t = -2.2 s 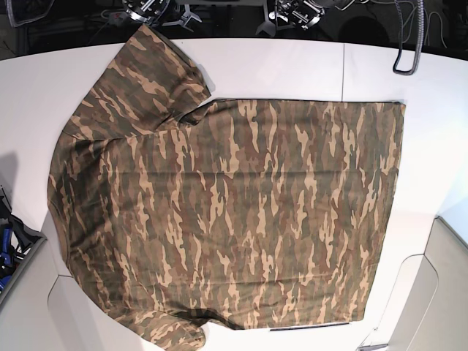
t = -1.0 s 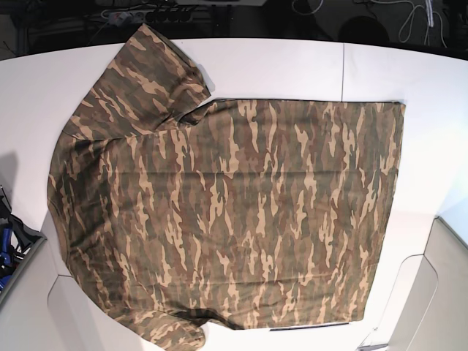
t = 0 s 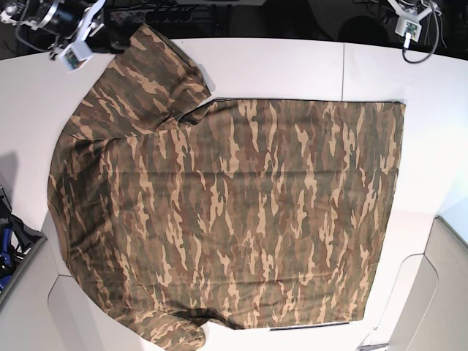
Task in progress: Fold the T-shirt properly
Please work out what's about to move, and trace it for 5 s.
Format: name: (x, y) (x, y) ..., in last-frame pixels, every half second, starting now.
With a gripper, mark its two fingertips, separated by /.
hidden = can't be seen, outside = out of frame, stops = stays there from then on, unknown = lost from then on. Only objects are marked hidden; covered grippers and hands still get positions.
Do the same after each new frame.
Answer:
camouflage T-shirt: (218, 199) (218, 199) (218, 199) (218, 199) (218, 199) (218, 199) (218, 199) (218, 199) (215, 197) (211, 190) (208, 202)
robot's left gripper: (375, 23)/(373, 22) (402, 64)/(383, 58) (403, 91)/(385, 88) (417, 115)/(402, 118) (398, 112)/(384, 114) (395, 112)/(381, 113) (394, 112)/(380, 113) (378, 110)/(370, 109) (371, 109)/(369, 109) (373, 99)/(371, 98) (376, 131)/(374, 130)
robot's right gripper: (128, 38)/(124, 42) (91, 73)/(74, 79) (108, 70)/(90, 72) (130, 67)/(113, 69) (130, 76)/(112, 78) (98, 83)/(81, 83) (108, 84)/(92, 83) (129, 79)/(119, 80) (118, 78)/(118, 78) (94, 71)/(94, 71) (70, 113)/(70, 113)

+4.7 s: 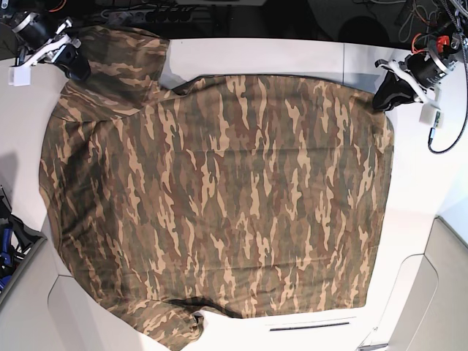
camouflage T-shirt: (209, 186) (207, 212) (209, 230) (210, 237) (211, 239) (211, 239) (211, 239) (211, 239) (211, 239) (211, 239) (212, 222)
robot's left gripper: (372, 106)/(370, 105) (379, 141)/(377, 140) (393, 186)/(391, 186) (392, 208)/(390, 208) (410, 188)/(398, 190) (416, 167)/(405, 171) (401, 160)/(386, 166) (393, 167)/(376, 174) (388, 171)/(371, 177) (379, 182)/(378, 182) (392, 170)/(390, 170)
robot's right gripper: (84, 75)/(83, 75) (65, 139)/(64, 139) (74, 209)/(74, 209) (83, 231)/(82, 230) (53, 232)/(37, 226) (13, 190)/outside (34, 168)/(22, 157) (61, 182)/(48, 173) (61, 186)/(49, 176) (66, 183)/(65, 183) (58, 156)/(57, 156)

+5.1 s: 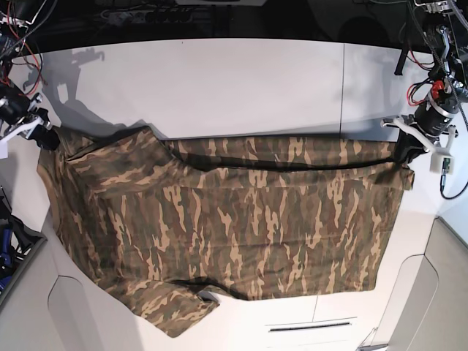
camouflage T-shirt: (212, 217) (207, 184) (204, 170) (206, 165) stops
robot's left gripper: (395, 166)/(393, 166) (392, 133)/(390, 133) (393, 118)/(391, 117) (400, 111)/(385, 106) (439, 143)/(424, 141) (440, 177)/(422, 177) (417, 206)/(401, 209) (378, 222)/(362, 226) (375, 227)/(360, 231) (363, 229)/(361, 230) (362, 231)/(361, 231)
robot's right gripper: (53, 149)/(53, 148) (41, 110)/(41, 109) (30, 95)/(30, 95) (31, 100)/(18, 95) (4, 153)/outside (21, 214)/(7, 204) (50, 219)/(35, 211) (64, 218)/(49, 210) (81, 222)/(67, 216) (74, 219)/(73, 218) (77, 220)/(76, 220)

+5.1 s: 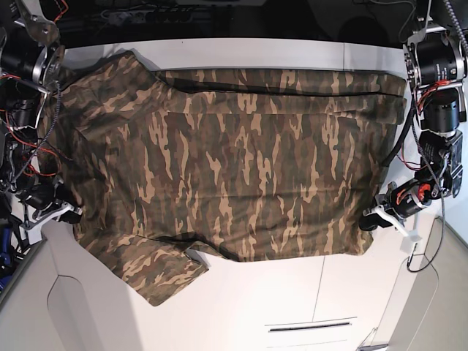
camouflage T-shirt: (207, 164) (205, 153) (203, 142) (203, 138) (203, 138) (203, 140) (204, 150) (204, 141) (205, 127) (203, 118) (203, 116)
robot's left gripper: (362, 231)/(360, 231) (375, 220)/(374, 220) (368, 184)/(367, 184) (367, 178)/(366, 177) (368, 181)/(366, 181) (366, 182)/(365, 181) (380, 200)/(378, 199) (370, 172)/(368, 171) (376, 159)/(375, 158) (374, 139)/(373, 138) (366, 121)/(365, 120)
robot's right gripper: (76, 221)/(76, 220) (58, 203)/(57, 203) (47, 172)/(46, 172) (41, 194)/(24, 191) (63, 223)/(47, 217) (101, 219)/(97, 218) (92, 281)/(91, 281) (86, 243)/(85, 243) (70, 181)/(69, 181) (70, 142)/(69, 142) (75, 127)/(73, 126)

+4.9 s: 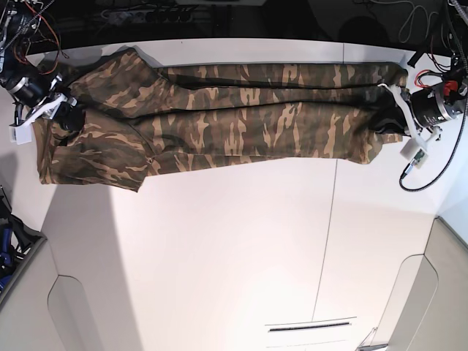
camouflage T-shirt: (203, 116) (203, 114) (203, 114) (203, 114) (203, 114) (203, 114) (204, 115) (201, 117) (181, 118) (163, 119) (161, 117)
robot's left gripper: (369, 130)/(367, 129) (386, 127)/(379, 123) (410, 131)/(396, 128) (427, 125)/(406, 124) (412, 111)/(390, 111) (402, 104)/(384, 106) (387, 110)/(385, 110) (396, 131)/(394, 131) (310, 129)/(308, 126) (245, 158)/(242, 156) (188, 135)/(171, 122)
robot's right gripper: (79, 130)/(76, 129) (32, 131)/(29, 129) (31, 138)/(28, 135) (84, 154)/(84, 153) (103, 139)/(103, 139) (103, 140)/(103, 140) (104, 141)/(104, 141) (75, 158)/(75, 158) (67, 157)/(64, 156) (61, 155)/(52, 152) (48, 155)/(29, 148)

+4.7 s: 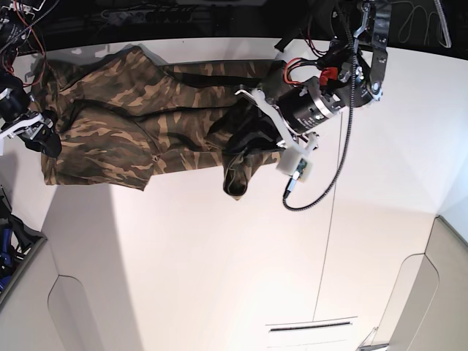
camouflage T-shirt: (159, 118) (162, 117) (164, 116) (163, 116) (141, 129) (135, 137) (163, 132) (177, 129) (183, 123) (187, 117) (186, 116)
robot's left gripper: (231, 153)/(228, 151) (156, 121)/(140, 106) (153, 116)/(136, 100) (151, 114)/(135, 97) (216, 149)/(198, 135) (246, 122)/(229, 115) (222, 126)/(207, 119) (223, 125)/(207, 117) (259, 145)/(242, 136) (263, 151)/(259, 149) (262, 147)/(258, 144)
robot's right gripper: (56, 156)/(42, 151) (44, 150)/(25, 143) (71, 142)/(54, 135) (74, 137)/(73, 136) (38, 161)/(37, 161) (66, 201)/(64, 201) (193, 156)/(190, 157) (249, 125)/(231, 144) (209, 178)/(187, 194) (94, 209)/(94, 209) (113, 212)/(113, 212)

